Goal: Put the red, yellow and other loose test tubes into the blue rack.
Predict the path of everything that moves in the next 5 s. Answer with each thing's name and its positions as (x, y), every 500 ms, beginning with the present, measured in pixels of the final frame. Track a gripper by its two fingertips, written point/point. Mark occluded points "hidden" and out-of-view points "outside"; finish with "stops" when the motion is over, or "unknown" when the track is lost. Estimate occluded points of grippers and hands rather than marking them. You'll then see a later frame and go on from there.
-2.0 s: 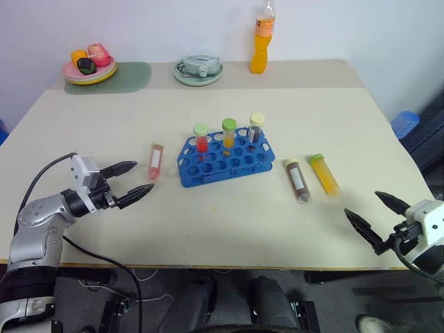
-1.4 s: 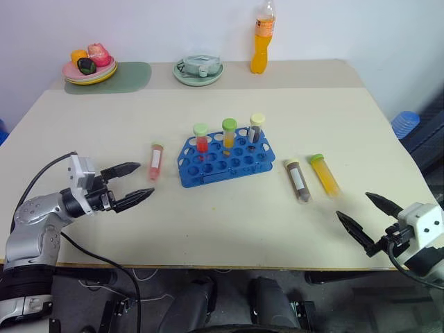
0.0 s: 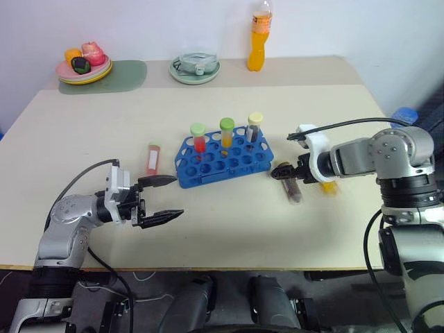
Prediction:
brown test tube with cream cap: (290, 182) (293, 182) (302, 184) (255, 114) (257, 135) (258, 137) (253, 140) (255, 140) (257, 141) (264, 140) (259, 143)
yellow test tube with green cap: (323, 175) (323, 175) (325, 175) hidden (316, 171) stops
left gripper: (178, 178)/(185, 211) (178, 182)/(185, 216) (178, 181)/(185, 214) (177, 178)/(184, 210) (173, 174)/(181, 207) (172, 174)/(181, 206) (170, 172)/(179, 205) (170, 171)/(179, 204) (171, 170)/(179, 203) (171, 168)/(180, 200) (169, 166)/(180, 197)
right gripper: (271, 174)/(279, 173) (283, 180)/(289, 171) (287, 180)/(296, 173) (242, 108)/(258, 102) (245, 128)/(262, 123) (248, 127)/(264, 123) (243, 131)/(259, 128) (245, 131)/(261, 128) (246, 132)/(263, 129) (255, 131)/(271, 129) (250, 135)/(266, 133)

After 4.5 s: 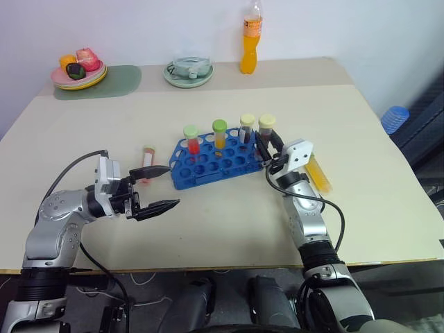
brown test tube with cream cap: (264, 140) (259, 143) (254, 145) (253, 149) (257, 149) (262, 151) (258, 149) (257, 148) (257, 148) (251, 148) (251, 148)
yellow test tube with green cap: (317, 172) (316, 172) (315, 172) (315, 172) hidden (324, 175) (327, 171) (293, 159) (234, 141) (229, 144) (219, 149)
left gripper: (171, 168)/(180, 200) (169, 166)/(180, 197) (167, 164)/(180, 193) (166, 164)/(180, 192) (173, 162)/(187, 191) (186, 164)/(197, 193) (185, 172)/(196, 200) (181, 172)/(192, 200) (176, 170)/(188, 197) (171, 169)/(184, 196) (167, 170)/(181, 196)
right gripper: (255, 131)/(271, 129) (250, 135)/(266, 133) (245, 138)/(261, 136) (230, 149)/(262, 137) (265, 159)/(291, 135) (311, 164)/(315, 162) (314, 167)/(321, 160) (280, 155)/(292, 148) (223, 135)/(240, 130) (219, 139)/(235, 133) (207, 144)/(223, 137)

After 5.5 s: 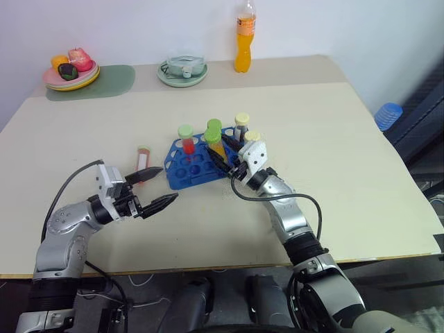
brown test tube with cream cap: (251, 148) (256, 147) (256, 149) (259, 149) (262, 148) stops
yellow test tube with green cap: (218, 151) (225, 155) (228, 155) (230, 154) (232, 154) (232, 154) (235, 155) stops
red test tube with light green cap: (142, 165) (145, 164) (144, 163) (141, 161) (139, 160) (153, 142) (185, 145) (207, 149) (210, 151) (208, 153) (207, 158)
left gripper: (164, 168)/(179, 194) (137, 136)/(162, 143) (128, 140)/(150, 141) (129, 150)/(147, 149) (130, 157)/(144, 155) (148, 132)/(163, 134) (181, 134)/(196, 140) (204, 140)/(218, 146) (206, 142)/(220, 147) (202, 144)/(218, 151) (195, 151)/(206, 161)
right gripper: (205, 146)/(221, 134) (213, 155)/(235, 130) (232, 153)/(251, 123) (243, 151)/(261, 120) (252, 149)/(269, 117) (252, 154)/(269, 124) (261, 165)/(281, 138) (271, 168)/(293, 143) (272, 165)/(296, 140) (271, 165)/(294, 140) (268, 171)/(290, 147)

